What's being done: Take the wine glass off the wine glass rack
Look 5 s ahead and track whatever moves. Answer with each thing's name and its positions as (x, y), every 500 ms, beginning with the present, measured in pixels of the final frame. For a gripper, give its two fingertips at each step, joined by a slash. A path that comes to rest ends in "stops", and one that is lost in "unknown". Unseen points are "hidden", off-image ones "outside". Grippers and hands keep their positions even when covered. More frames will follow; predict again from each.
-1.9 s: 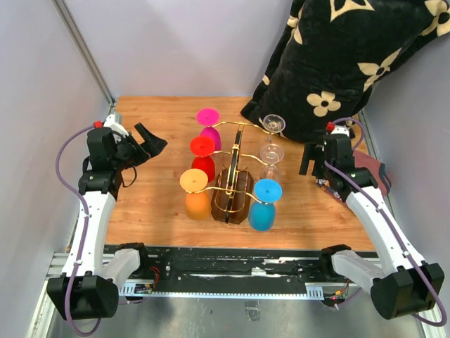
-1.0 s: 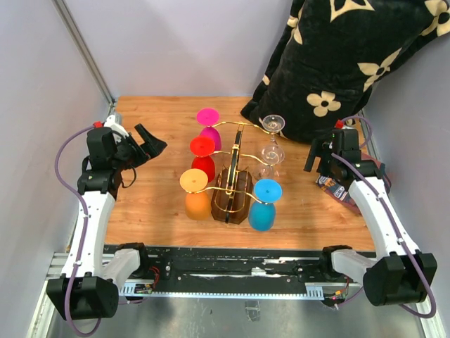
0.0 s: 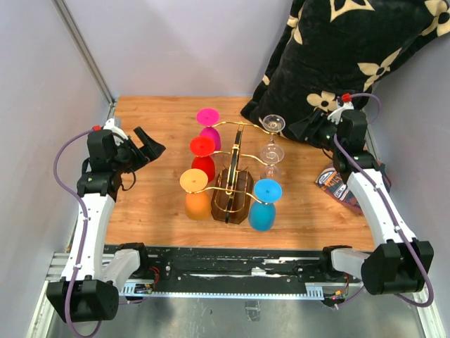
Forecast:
clear champagne flute: (270, 143) (270, 143) (270, 143) (270, 143) (270, 143) (269, 142) (274, 136) (275, 130) (277, 136) (272, 137) (264, 113)
robot's right gripper: (291, 126)/(302, 132) (286, 118)/(295, 123) (293, 124)/(303, 130) (304, 138)/(313, 145) (297, 122)/(305, 128) (280, 121)/(286, 125) (280, 118)/(281, 118) (276, 114)/(277, 114) (282, 117)/(283, 117) (273, 122)/(274, 123) (268, 92)/(268, 92)

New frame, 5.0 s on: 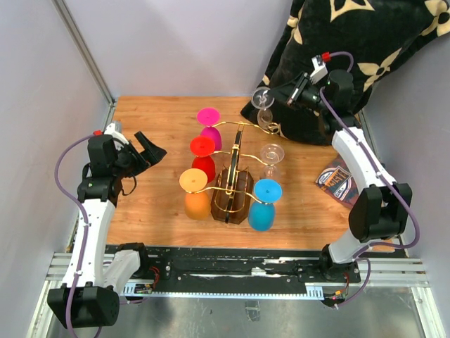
clear champagne flute: (264, 113) (287, 103) (245, 92) (205, 103) (178, 122) (168, 133) (172, 130) (173, 127) (174, 124) (176, 120) (167, 101)
robot's left gripper: (146, 162)/(165, 151) (146, 159)/(164, 149) (146, 128)/(162, 118) (158, 108)/(170, 99) (161, 105)/(171, 96) (164, 109)/(173, 98) (166, 110)/(172, 100) (168, 109)/(173, 101) (167, 108)/(171, 100) (166, 107)/(170, 100) (157, 83)/(162, 74)
robot's right gripper: (268, 92)/(268, 93) (280, 88)/(281, 88) (242, 109)/(243, 107) (200, 142)/(200, 140) (187, 160)/(186, 157) (180, 173)/(179, 171) (184, 170)/(183, 168) (187, 169)/(186, 167) (191, 165)/(190, 164) (205, 158)/(196, 133) (217, 143)/(220, 106)

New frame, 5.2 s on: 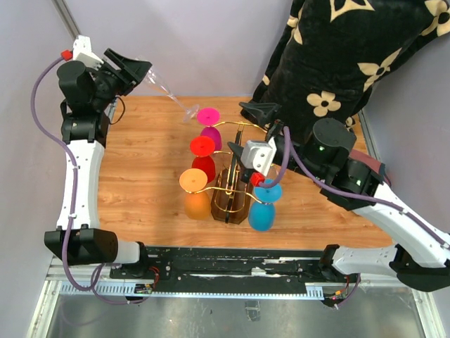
clear champagne flute: (160, 86) (155, 107) (141, 111) (132, 110) (134, 109) stops
clear wine glass: (271, 168) (271, 168) (271, 168) (271, 168) (270, 167) (271, 166) (277, 162) (282, 160) (283, 157) (284, 155) (283, 159)
blue wine glass: (264, 206) (264, 206) (264, 206) (264, 206) (264, 206) (264, 206) (266, 206) (271, 204) (275, 202) (278, 202) (274, 207)
orange wine glass: (196, 195) (196, 195) (196, 195) (196, 195) (196, 195) (196, 195) (198, 196) (202, 197) (206, 199) (210, 201) (206, 200)
gold glass rack with wooden base: (233, 176) (233, 176) (233, 176) (233, 176) (233, 176) (233, 176) (234, 176) (237, 176) (240, 176) stops
robot's left gripper: (139, 71)/(148, 62) (140, 96)/(155, 91) (133, 101)/(146, 96) (112, 102)/(125, 95) (115, 101)/(127, 94) (119, 100)/(134, 92) (123, 103)/(141, 93) (126, 105)/(145, 95) (123, 117)/(142, 106) (120, 116)/(138, 103) (122, 122)/(140, 108)
robot's right gripper: (228, 142)/(239, 104) (241, 133)/(266, 107) (262, 124)/(279, 120) (274, 140)/(281, 142) (274, 144)/(279, 146) (275, 149)/(276, 150) (280, 149)/(281, 149) (285, 148)/(285, 148) (290, 144)/(290, 144) (287, 142)/(288, 142) (283, 149)/(284, 150)

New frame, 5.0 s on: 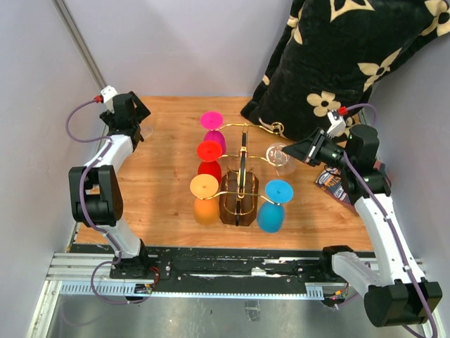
clear wine glass: (283, 159) (282, 162) (276, 160) (277, 142) (280, 125) (225, 126) (196, 132) (187, 134) (184, 134) (183, 129) (169, 112)
robot's left gripper: (122, 122)/(140, 107) (123, 121)/(141, 106) (126, 120)/(144, 106) (128, 118)/(146, 103) (133, 106)/(150, 93) (156, 109)/(170, 97) (169, 118)/(176, 105) (174, 125)/(179, 111) (181, 130)/(185, 117) (181, 129)/(185, 119) (164, 106)/(171, 95)
robot's right gripper: (283, 149)/(284, 149) (287, 152)/(287, 152) (276, 153)/(276, 153) (283, 130)/(283, 130) (292, 113)/(292, 112) (222, 152)/(222, 151) (197, 161)/(197, 159) (186, 165)/(186, 163) (187, 166)/(186, 164) (189, 168)/(188, 165) (204, 172)/(201, 133)

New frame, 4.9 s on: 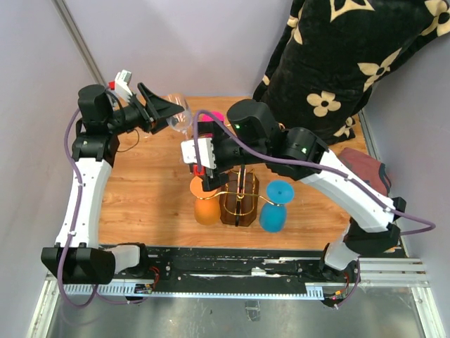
clear wine glass: (181, 120) (147, 107) (138, 136) (129, 139) (121, 141) stops
robot's left gripper: (177, 118)/(182, 107) (129, 95)/(145, 87) (121, 132)/(138, 123) (109, 132)/(126, 123) (103, 140)/(117, 130) (106, 137)/(119, 127) (103, 138)/(120, 123) (104, 134)/(121, 121) (102, 126)/(121, 112) (100, 105)/(121, 88) (171, 97)/(182, 90)
robot's right gripper: (198, 175)/(192, 138) (219, 165)/(225, 125) (222, 167)/(234, 131) (235, 159)/(250, 127) (244, 152)/(262, 123) (246, 152)/(264, 124) (247, 152)/(265, 124) (247, 152)/(266, 125) (246, 136)/(260, 121) (243, 128)/(256, 120) (254, 127)/(269, 120)

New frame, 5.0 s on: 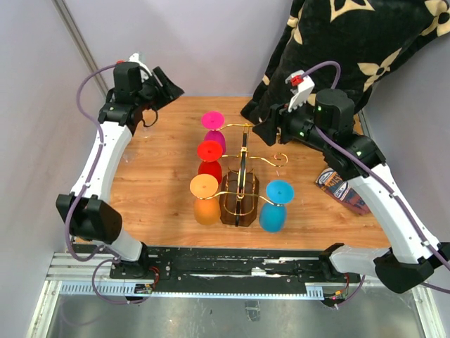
pink wine glass: (214, 134) (214, 134) (218, 134) (220, 135) (215, 133) (212, 130) (211, 130) (206, 129) (206, 133) (219, 126) (229, 108)
blue wine glass: (276, 207) (276, 207) (276, 207) (276, 207) (276, 207) (275, 206) (277, 204) (278, 201) (279, 197) stops
robot's left gripper: (172, 97)/(183, 91) (199, 113)/(206, 108) (204, 122)/(209, 119) (207, 122)/(211, 120) (207, 119)/(211, 117) (212, 118)/(212, 118) (212, 118)/(212, 118) (205, 116)/(205, 116) (205, 122)/(205, 122) (217, 117)/(217, 117) (222, 91)/(222, 91)
robot's right gripper: (254, 127)/(269, 120) (284, 149)/(298, 147) (285, 166)/(298, 165) (283, 180)/(290, 180) (283, 190)/(290, 190) (283, 191)/(286, 191) stops

